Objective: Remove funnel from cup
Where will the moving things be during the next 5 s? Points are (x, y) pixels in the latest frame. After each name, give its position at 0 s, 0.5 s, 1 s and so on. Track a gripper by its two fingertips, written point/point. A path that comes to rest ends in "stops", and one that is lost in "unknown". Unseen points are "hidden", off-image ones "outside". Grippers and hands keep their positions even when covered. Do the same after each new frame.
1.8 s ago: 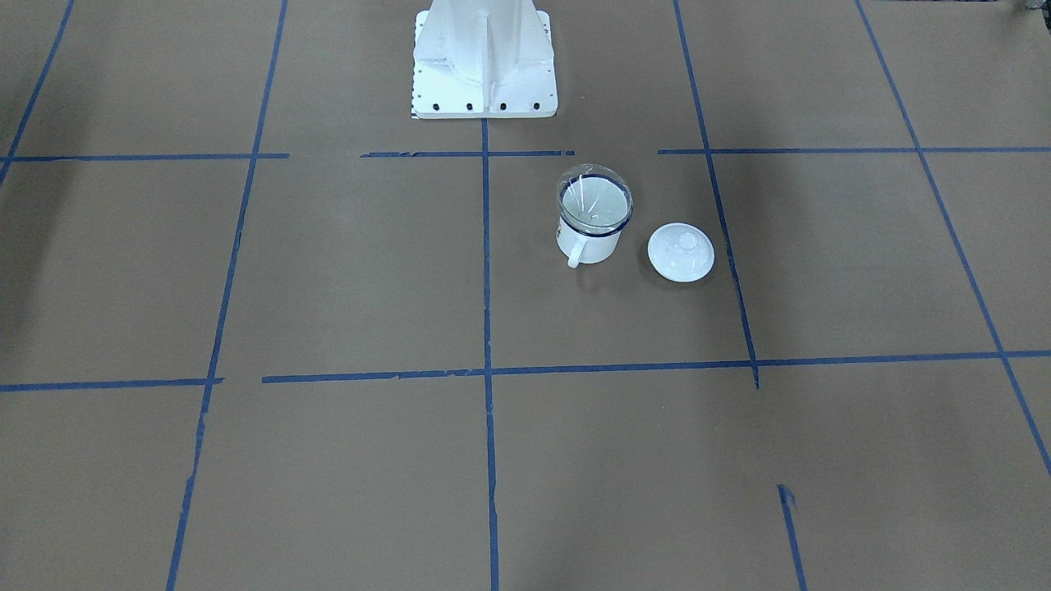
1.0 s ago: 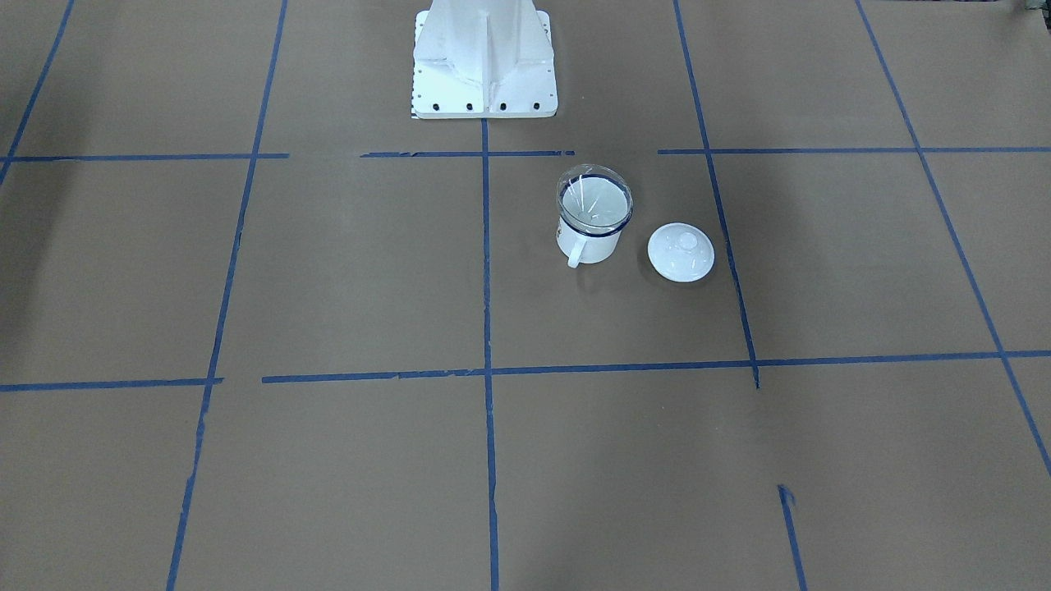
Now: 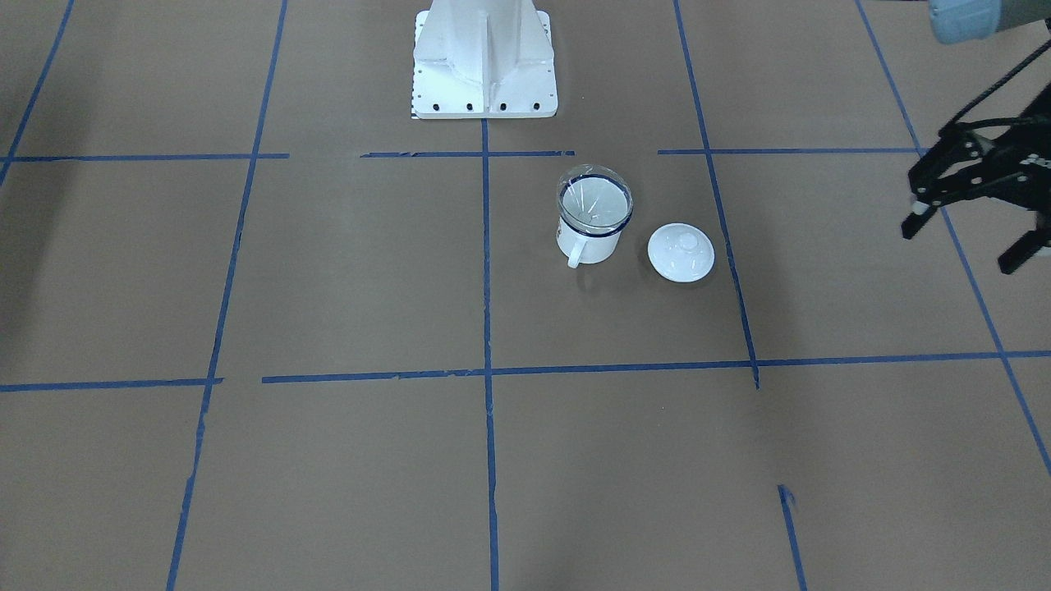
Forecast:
clear plastic funnel: (594, 202) (594, 202) (594, 202) (594, 202) (593, 202) (592, 202) (617, 188) (653, 170) (673, 216) (679, 323) (681, 401)
robot's left gripper: (997, 269)/(906, 237) (763, 229)/(687, 204) (635, 184)/(569, 176) (585, 172)/(526, 177) (581, 193)/(531, 200) (568, 205)/(539, 209) (573, 201)/(566, 202) (612, 171)/(605, 172) (643, 183)/(636, 183) (664, 318)/(660, 320) (680, 406)/(679, 409)

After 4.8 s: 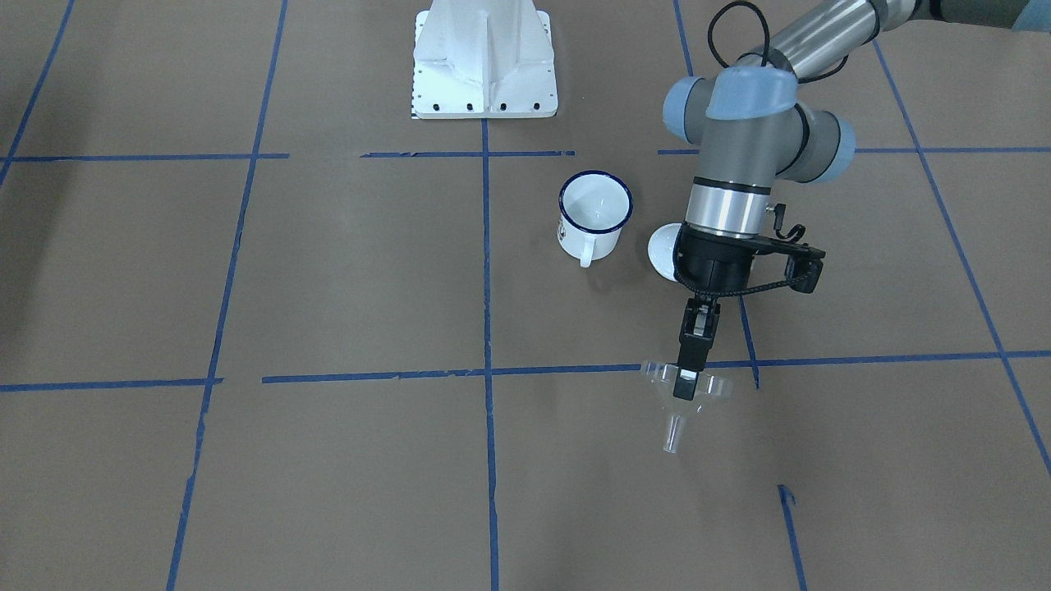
clear plastic funnel: (683, 397) (677, 411) (686, 420) (696, 428) stops
robot's left gripper: (685, 396)/(684, 398) (677, 414)/(676, 417) (688, 424)/(687, 426) (695, 414)/(692, 434) (702, 402)/(687, 427) (722, 345)/(689, 365) (732, 285)/(679, 297) (732, 264)/(672, 264) (738, 270)/(680, 270) (729, 261)/(673, 260) (715, 250)/(663, 247)

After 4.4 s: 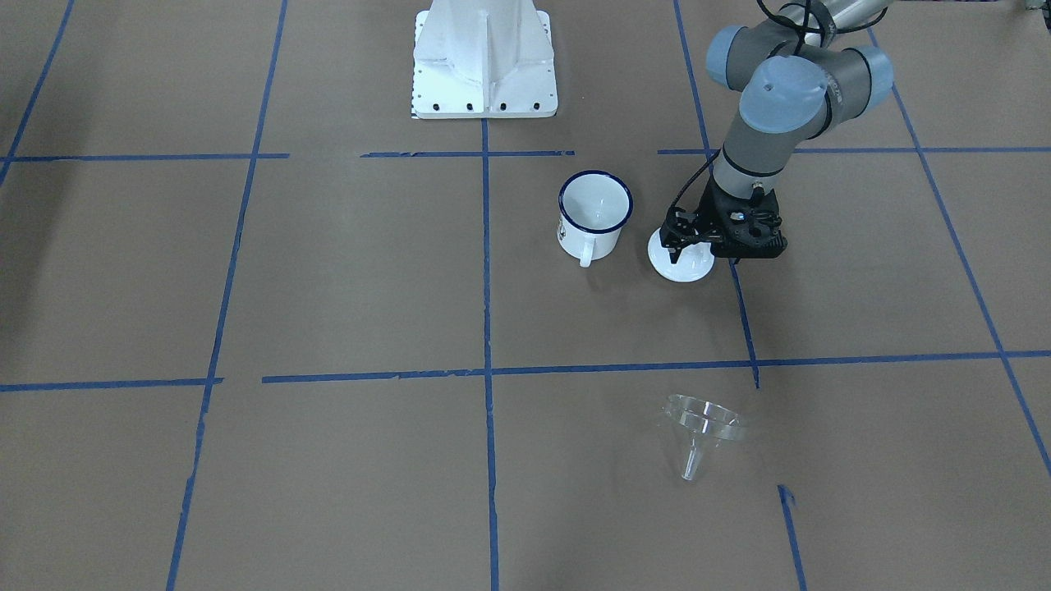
white round lid: (680, 253) (680, 253) (682, 249) (689, 239) (695, 228) (662, 212) (621, 195) (603, 192) (599, 195) stops
robot's left gripper: (731, 264)/(675, 263) (716, 250)/(663, 247) (706, 250)/(668, 248) (699, 250)/(678, 249) (715, 220)/(693, 219) (696, 167)/(672, 170) (632, 177)/(610, 182) (620, 184)/(598, 189) (615, 187)/(594, 191) stops

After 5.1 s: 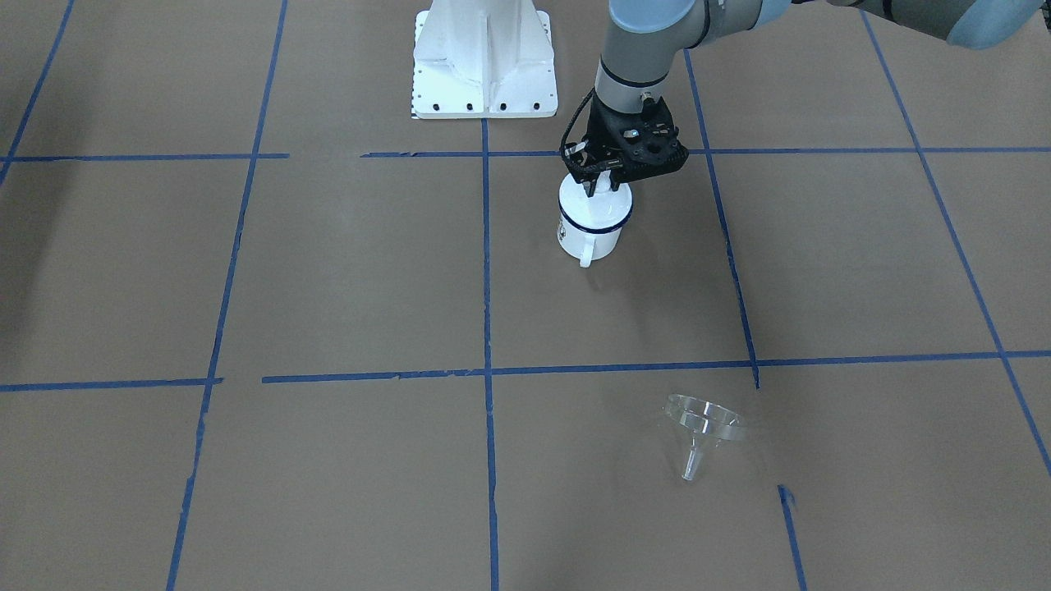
robot's left gripper: (611, 190)/(590, 195) (612, 190)/(591, 194) (612, 190)/(591, 195) (612, 190)/(591, 195) (612, 191)/(591, 196) (613, 193)/(591, 198) (629, 184)/(576, 196) (638, 178)/(580, 189) (737, 223)/(667, 223) (989, 309)/(902, 298) outside

